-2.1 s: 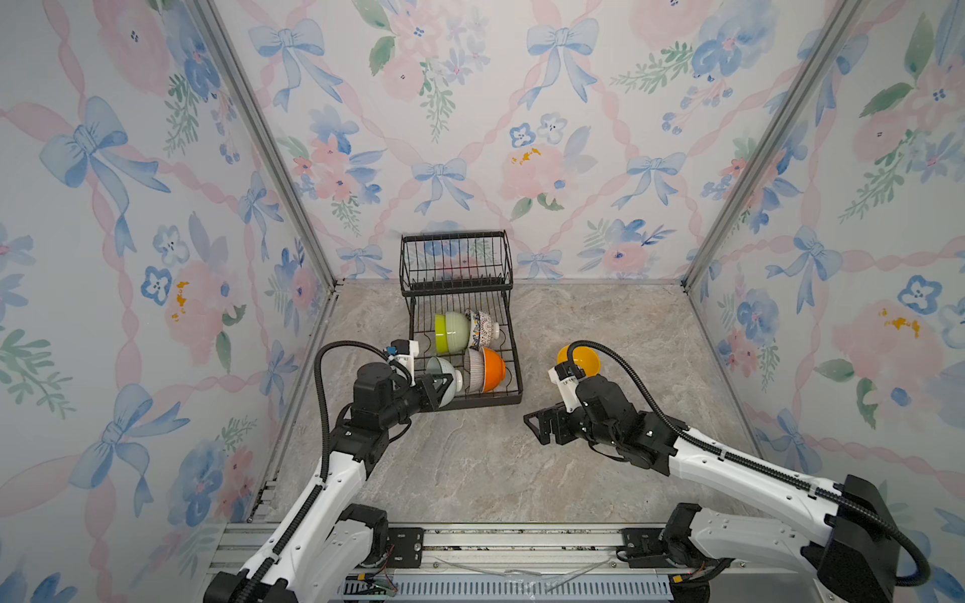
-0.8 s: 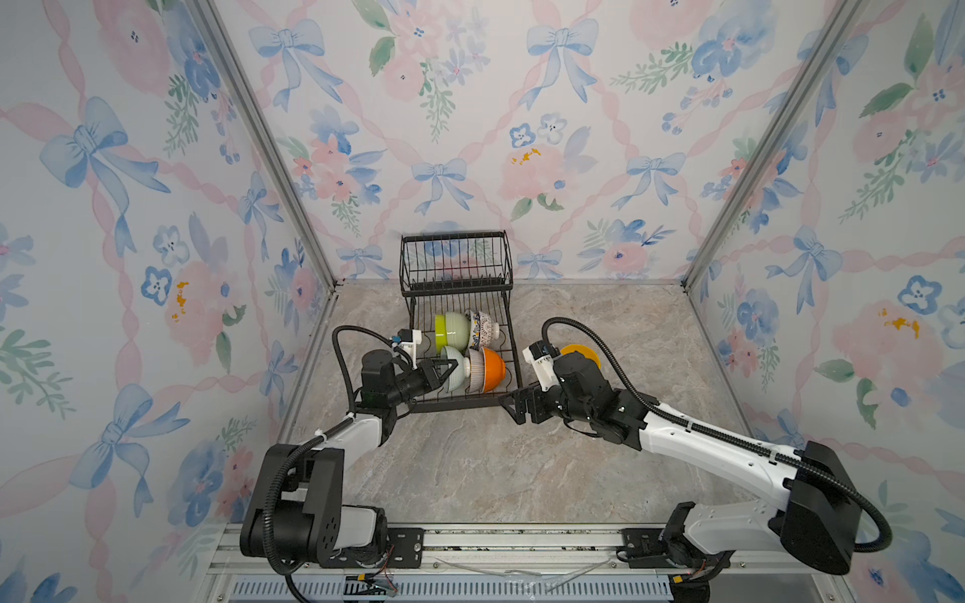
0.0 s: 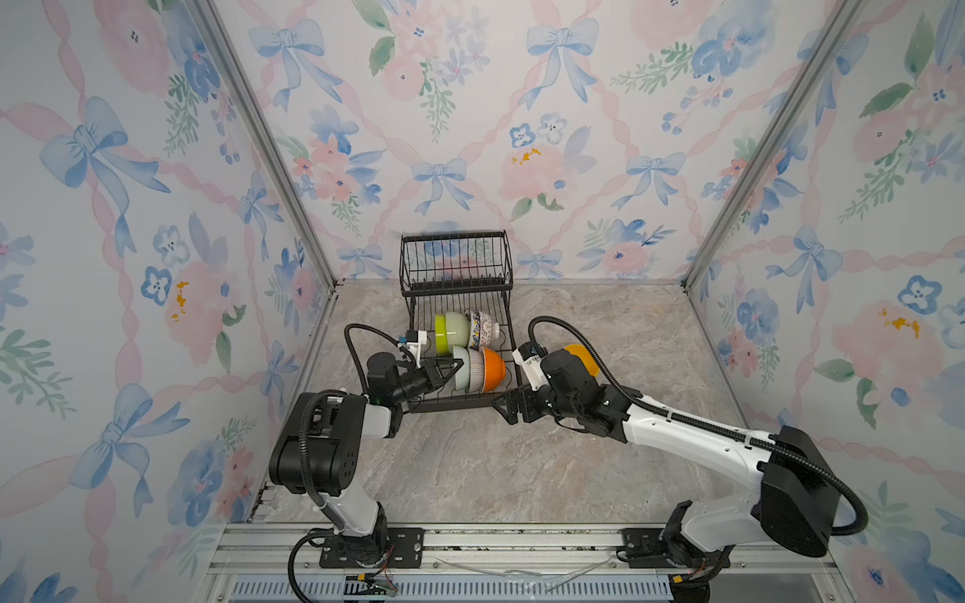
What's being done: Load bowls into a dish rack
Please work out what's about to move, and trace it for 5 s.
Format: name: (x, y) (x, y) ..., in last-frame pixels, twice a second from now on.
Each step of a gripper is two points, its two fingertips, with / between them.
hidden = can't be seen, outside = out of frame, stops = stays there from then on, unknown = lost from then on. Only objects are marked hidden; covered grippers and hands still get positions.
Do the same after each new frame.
robot's left gripper: (462, 364)/(462, 363) (463, 369)/(463, 368) (458, 371)/(459, 371) (456, 372)/(460, 369) (448, 366)/(458, 361) (447, 369)/(469, 367) (454, 380)/(485, 384) (467, 383)/(502, 393) (486, 386)/(522, 401) stops
robot's right gripper: (491, 403)/(520, 391) (489, 403)/(518, 391) (488, 405)/(517, 393) (488, 405)/(517, 393) (495, 403)/(526, 391) (509, 393)/(543, 381) (535, 374)/(572, 366) (567, 360)/(604, 359) (584, 362)/(613, 366) (588, 361)/(601, 363) (595, 362)/(597, 362)

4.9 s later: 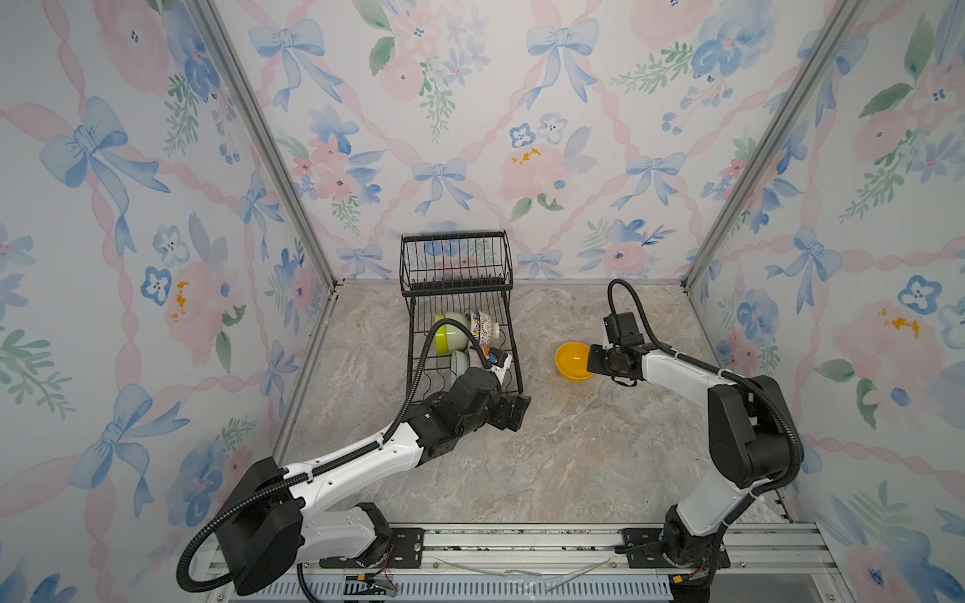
yellow bowl: (576, 360) (571, 371) (549, 394) (517, 425) (500, 437) (494, 436) (489, 436) stops
robot's left gripper: (493, 384)/(529, 400) (491, 382)/(527, 398) (478, 370)/(517, 381) (448, 382)/(487, 387) (438, 389)/(478, 393) (436, 390)/(475, 393) (441, 392)/(480, 397) (461, 396)/(499, 406) (485, 415)/(518, 429) (505, 427)/(528, 440) (511, 433)/(523, 440)
robot's right gripper: (595, 362)/(597, 362) (599, 366)/(601, 366) (561, 395)/(563, 395) (532, 425)/(534, 424) (509, 422)/(512, 421) (505, 424)/(509, 422) (494, 414)/(516, 402) (512, 418)/(544, 401) (535, 439)/(565, 422) (543, 450)/(572, 436) (546, 451)/(575, 439)

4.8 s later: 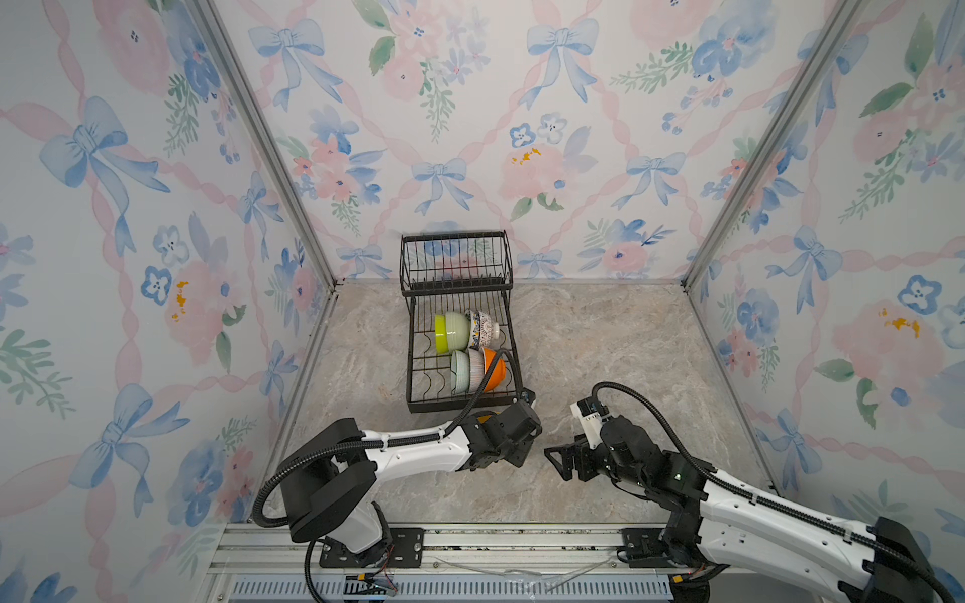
yellow bowl: (485, 437) (485, 436) (487, 427) (490, 422) (469, 393) (448, 382) (431, 373) (432, 372) (436, 369) (442, 369) (445, 369)
robot's left gripper: (511, 434)/(526, 442) (510, 435)/(518, 439) (510, 434)/(512, 436) (510, 430)/(513, 431) (482, 396)/(485, 396) (447, 381)/(449, 381) (435, 366)/(436, 365) (435, 364)/(437, 363) (440, 362)/(441, 361) (445, 362)/(445, 362) (448, 364)/(448, 364)
robot's right gripper: (546, 452)/(575, 439) (546, 450)/(575, 438) (545, 449)/(574, 438) (538, 442)/(567, 431) (523, 429)/(552, 415) (511, 420)/(541, 405) (505, 420)/(534, 405) stops

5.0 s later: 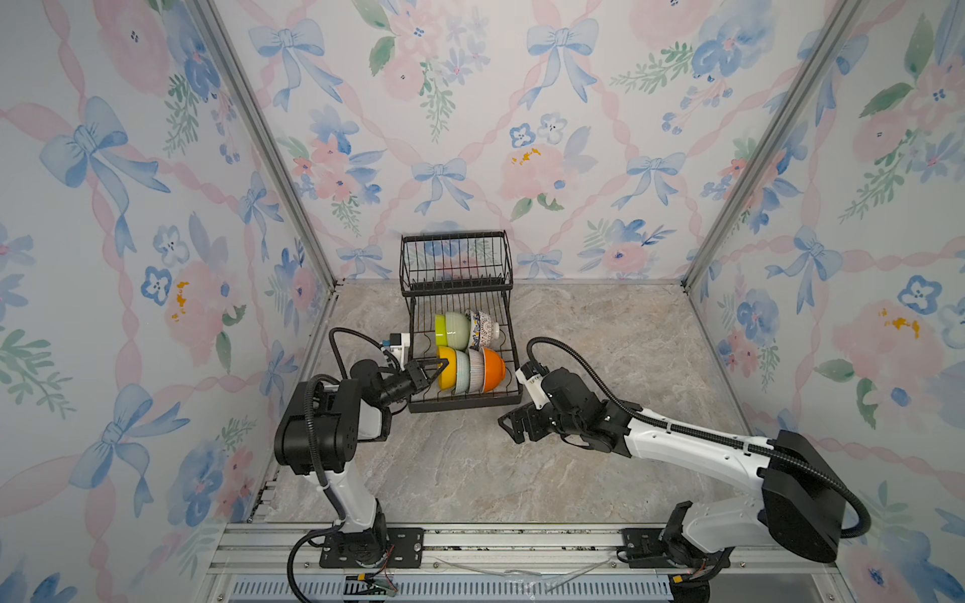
robot's left gripper: (448, 364)/(448, 364) (453, 366)/(453, 366) (451, 367)/(452, 366) (449, 366)/(450, 365) (444, 365)/(447, 362) (427, 365)/(442, 356) (416, 365)/(441, 357) (391, 363)/(427, 356) (359, 373)/(398, 360) (342, 389)/(379, 374) (351, 376)/(388, 365)
robot's right gripper: (500, 421)/(529, 407) (499, 421)/(528, 406) (500, 420)/(529, 406) (499, 420)/(528, 406) (500, 420)/(529, 406) (500, 419)/(529, 405) (498, 405)/(527, 389) (529, 380)/(564, 365) (591, 366)/(630, 364) (607, 370)/(646, 372) (624, 359)/(664, 364)

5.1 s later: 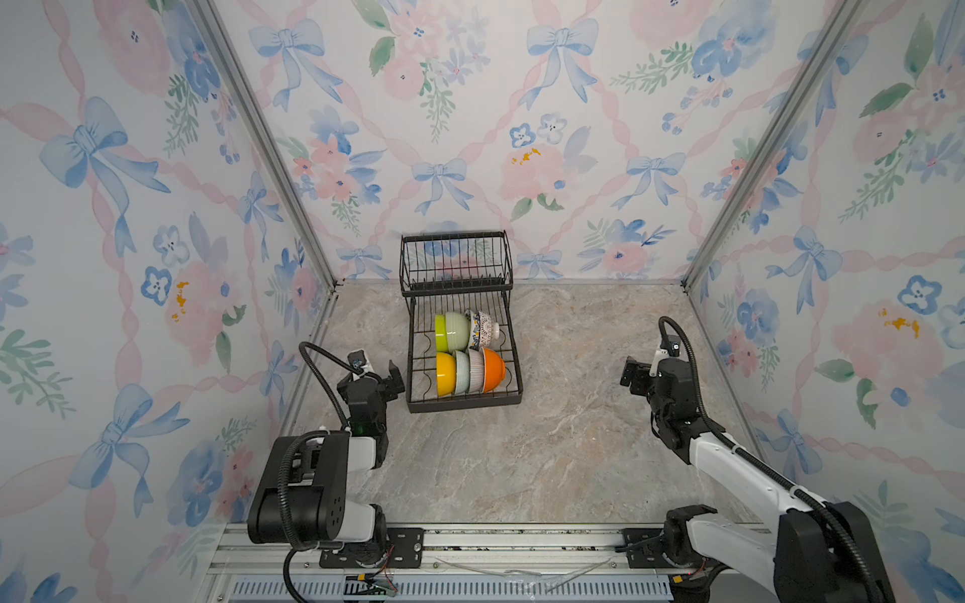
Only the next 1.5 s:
robot's left gripper: (354, 373)/(391, 363) (365, 367)/(402, 362) stops

